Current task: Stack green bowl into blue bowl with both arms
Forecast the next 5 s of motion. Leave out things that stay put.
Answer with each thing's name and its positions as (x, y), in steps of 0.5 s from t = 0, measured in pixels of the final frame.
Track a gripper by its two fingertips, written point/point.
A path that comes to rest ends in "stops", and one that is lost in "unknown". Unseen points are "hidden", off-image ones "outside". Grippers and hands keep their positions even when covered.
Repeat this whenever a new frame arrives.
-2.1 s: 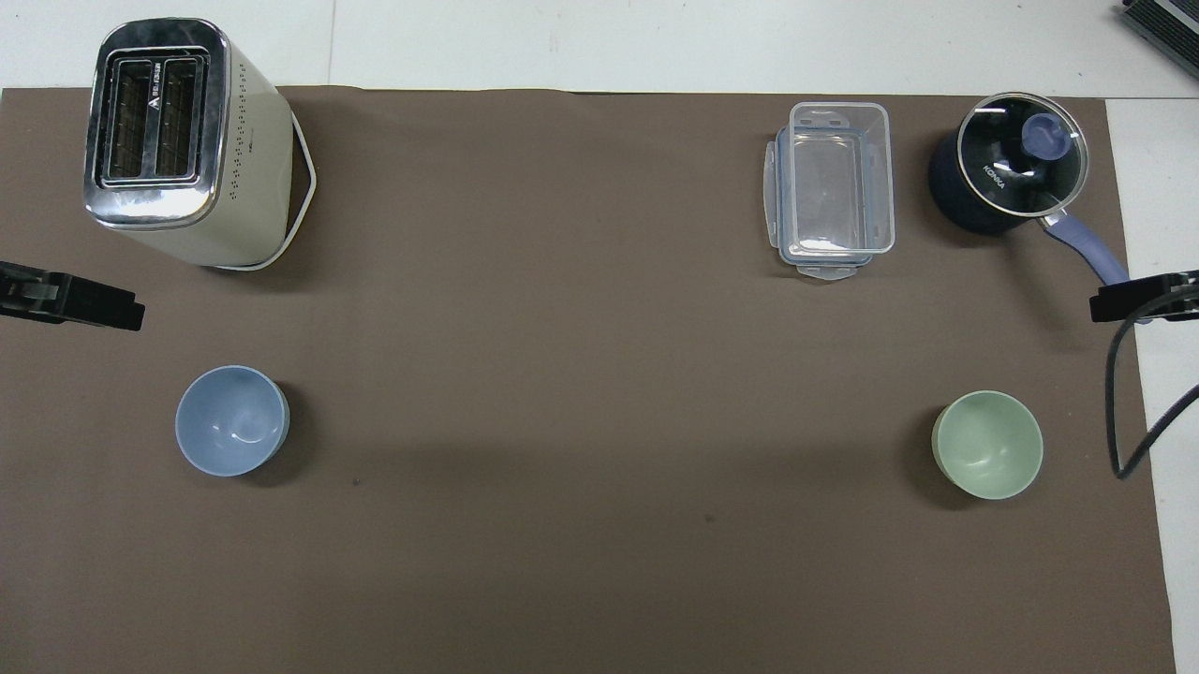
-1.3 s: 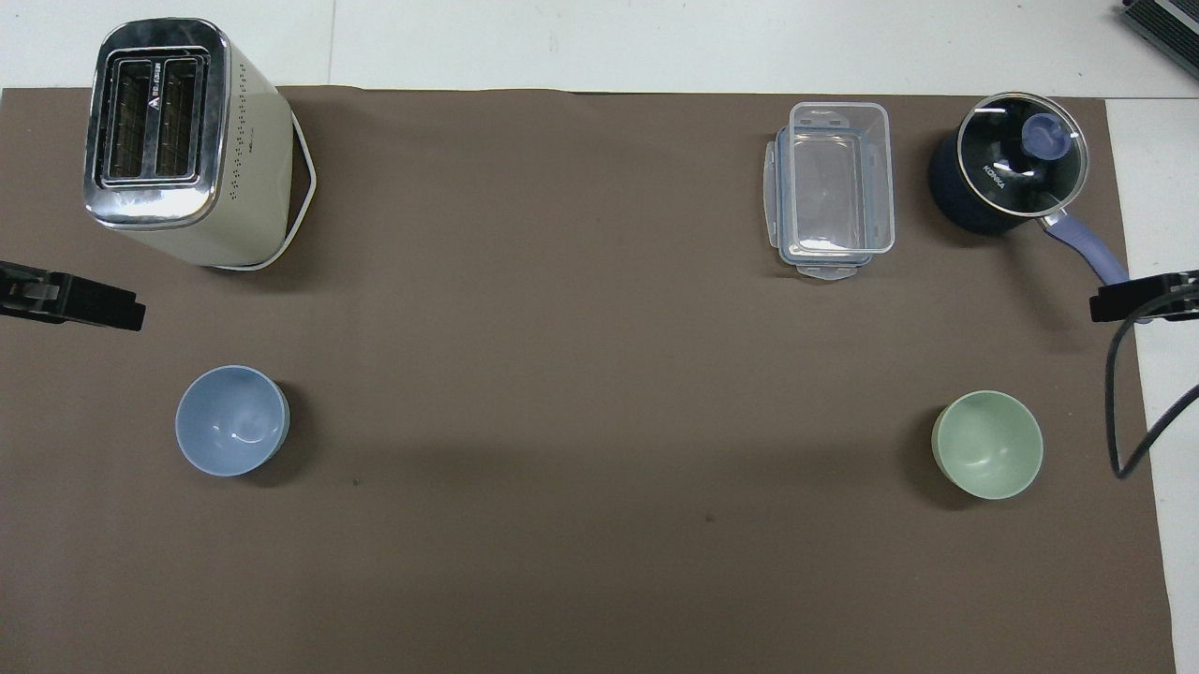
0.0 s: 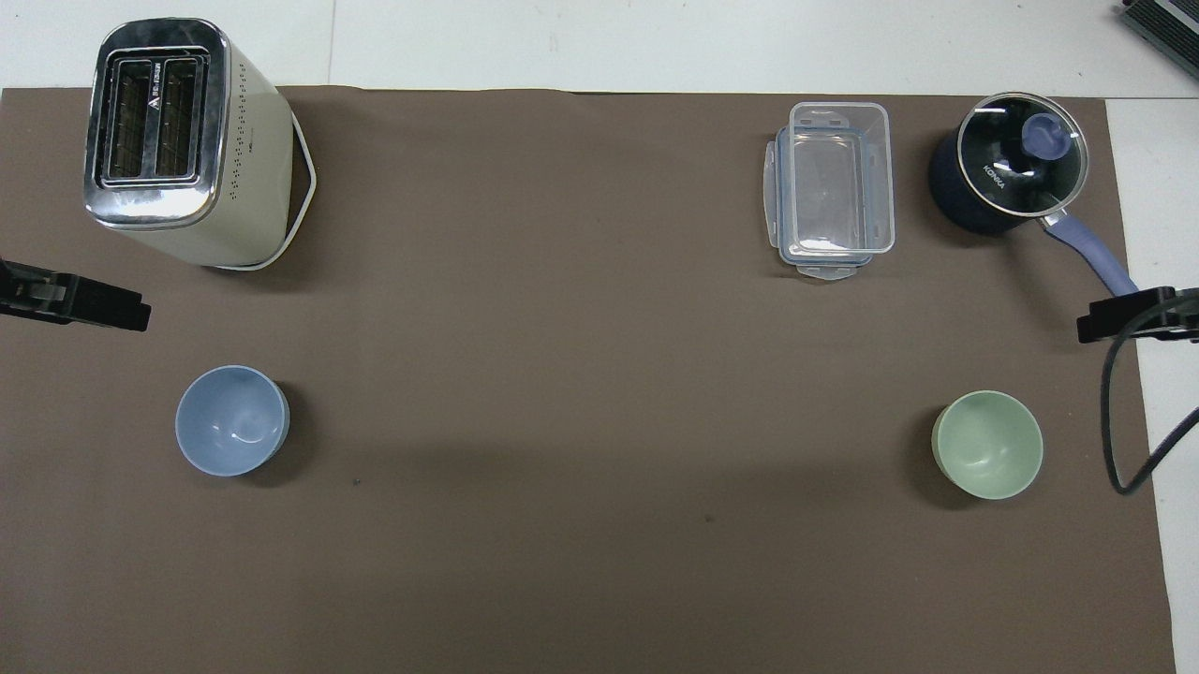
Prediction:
robot's left gripper: (136, 315)/(30, 300) (136, 315)/(31, 300) (137, 315)/(31, 300) (137, 315)/(31, 300) (142, 328)/(40, 315) (114, 353)/(24, 341) (135, 375)/(54, 365) (173, 383)/(103, 378) (209, 403)/(152, 401) (214, 414)/(176, 414) (174, 415)/(172, 415)
robot's right gripper: (1194, 328)/(1088, 329) (1192, 329)/(1086, 328) (1193, 329)/(1087, 328) (1194, 329)/(1088, 329) (1176, 337)/(1074, 336) (1128, 347)/(1037, 345) (1123, 354)/(1042, 357) (1082, 378)/(1011, 386) (1052, 405)/(986, 414) (1055, 418)/(992, 428) (1063, 410)/(999, 421)

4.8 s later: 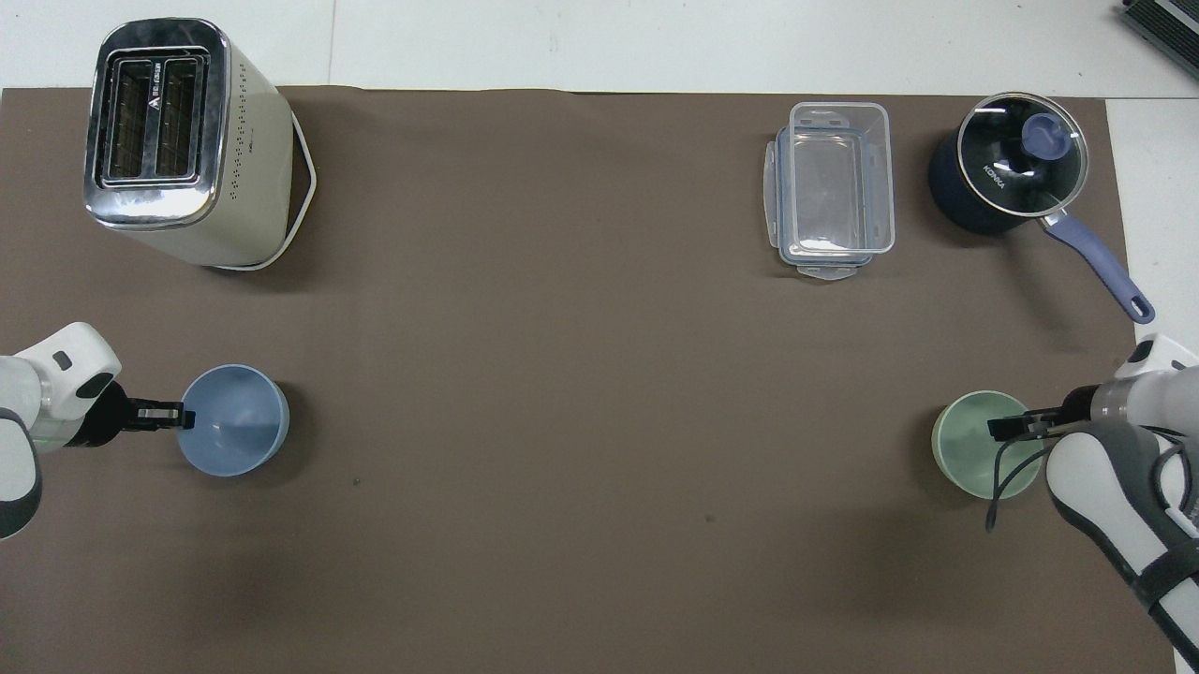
blue bowl: (232, 421) (209, 412) (316, 405) (471, 429) (587, 448) stops
green bowl: (987, 446) (987, 445) (991, 419) (955, 383) (883, 365) (798, 387) (773, 397) (716, 409) (631, 419) (594, 428) (581, 434)
robot's left gripper: (185, 417)/(182, 417) (158, 408)/(155, 408) (274, 401)/(271, 401) (439, 421)/(436, 421) (543, 451)/(541, 451) (543, 445)/(540, 446) (555, 442)/(528, 447) (507, 426)/(447, 434) (358, 384)/(269, 380) (217, 325)/(119, 318) (180, 323)/(77, 309)
robot's right gripper: (1059, 415)/(995, 425) (1044, 413)/(1008, 419) (1039, 407)/(1035, 408) (1036, 357)/(1032, 358) (936, 351)/(931, 352) (848, 377)/(844, 378) (825, 386)/(821, 387) (778, 397)/(774, 398) (683, 408)/(679, 408) (638, 423)/(634, 423) (636, 424)/(632, 425)

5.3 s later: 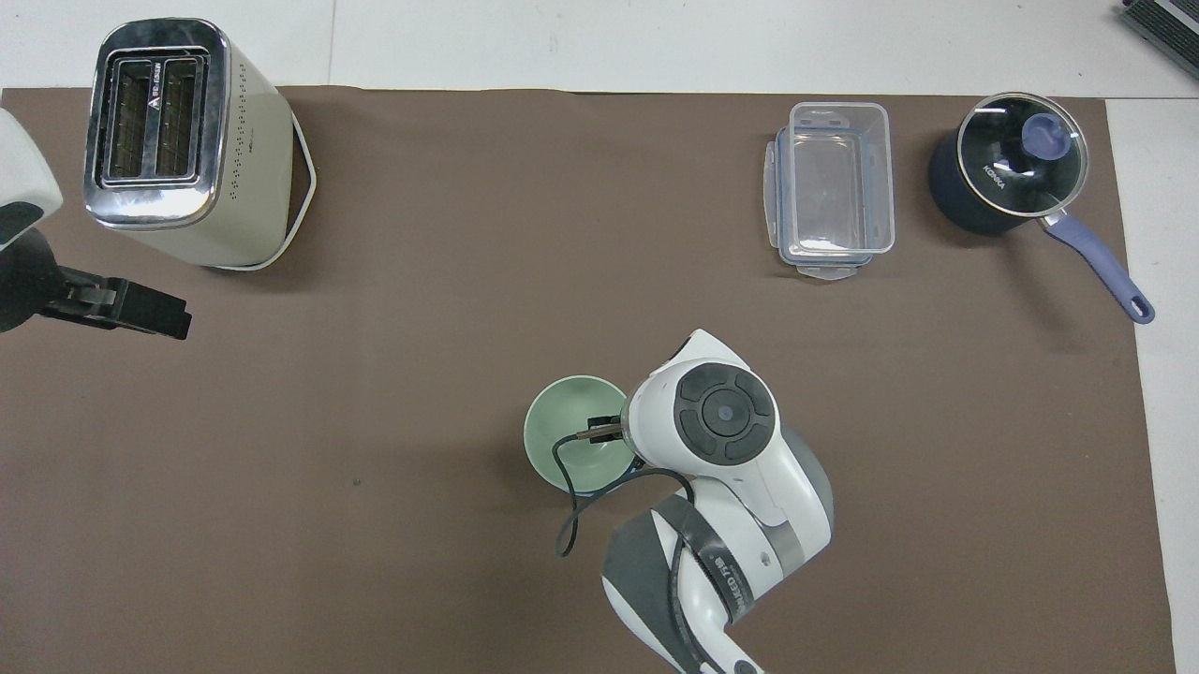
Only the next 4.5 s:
robot's left gripper: (177, 323)/(73, 308) (158, 320)/(54, 307) (124, 317)/(20, 301) (121, 316)/(17, 300) (120, 317)/(17, 301) (121, 317)/(17, 301) (118, 317)/(14, 301) stops
robot's right gripper: (636, 424)/(632, 424) (644, 424)/(625, 427) (705, 400)/(632, 404) (855, 347)/(773, 335) (965, 323)/(871, 301) (1110, 317)/(1007, 279) outside/(1128, 307) (1190, 352)/(1083, 328) outside/(1097, 332) outside/(1095, 333)

